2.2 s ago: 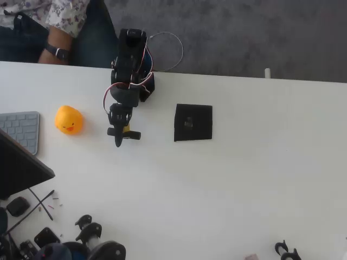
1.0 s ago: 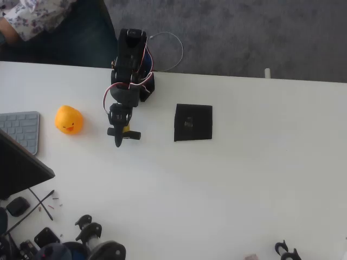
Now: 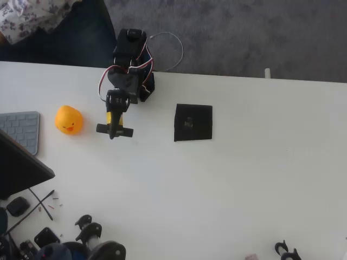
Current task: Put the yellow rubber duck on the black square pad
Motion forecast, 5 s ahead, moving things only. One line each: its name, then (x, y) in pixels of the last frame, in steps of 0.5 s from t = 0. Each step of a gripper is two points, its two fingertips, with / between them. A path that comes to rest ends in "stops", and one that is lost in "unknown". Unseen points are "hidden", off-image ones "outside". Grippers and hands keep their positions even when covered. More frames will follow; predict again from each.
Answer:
black robot gripper: (112, 138)/(111, 139) (109, 136)/(112, 136) (109, 125)/(113, 125) (103, 117)/(107, 117) (83, 103)/(86, 105) (79, 101)/(82, 104) (70, 104)/(84, 117) (75, 109)/(96, 125) (78, 110)/(100, 126) stops

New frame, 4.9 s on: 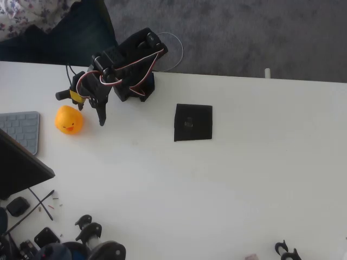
black robot gripper: (80, 110)/(102, 126) (73, 114)/(95, 130) (65, 117)/(87, 133) (59, 120)/(81, 136) (57, 120)/(79, 136) (53, 119)/(75, 136) (53, 118)/(76, 135) (54, 117)/(76, 135) (54, 116)/(76, 134) (52, 111)/(73, 131) (50, 105)/(69, 126)

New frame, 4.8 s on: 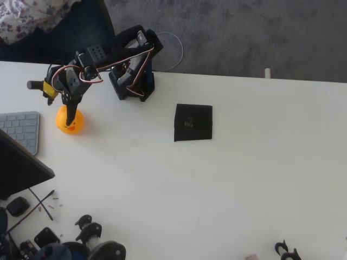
yellow rubber duck: (69, 120) (69, 120) (69, 120) (69, 120) (70, 123) (73, 133) (76, 142) (110, 149) (162, 142) (189, 128) (189, 127)
black robot gripper: (49, 105)/(68, 126) (51, 105)/(70, 126) (54, 109)/(71, 127) (57, 112)/(72, 129) (61, 118)/(75, 133) (65, 127)/(79, 140) (70, 136)/(84, 147) (102, 143)/(119, 150) (153, 141)/(169, 140) (182, 130)/(196, 124) (183, 128)/(197, 126)

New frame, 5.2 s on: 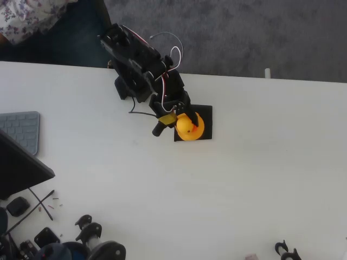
yellow rubber duck: (190, 126) (206, 115) (205, 117) (206, 119) (202, 121) (199, 119) (198, 116) (196, 113) (195, 114) (197, 114) (199, 114)
black robot gripper: (183, 128)/(197, 126) (201, 117)/(215, 115) (200, 119)/(215, 119) (200, 122)/(215, 122) (196, 124)/(211, 124) (193, 120)/(208, 122) (193, 117)/(207, 119) (192, 114)/(207, 116) (192, 115)/(206, 118) (191, 116)/(209, 120) (191, 116)/(213, 120)

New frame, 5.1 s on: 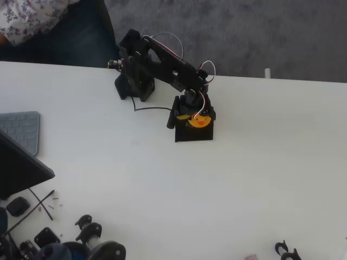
black robot gripper: (191, 116)/(214, 120) (180, 131)/(205, 135) (146, 143)/(164, 152) (116, 146)/(122, 159) (115, 140)/(118, 148) (114, 134)/(114, 137) (115, 134)/(115, 135) (116, 137)/(115, 139) (115, 142)/(114, 144) stops

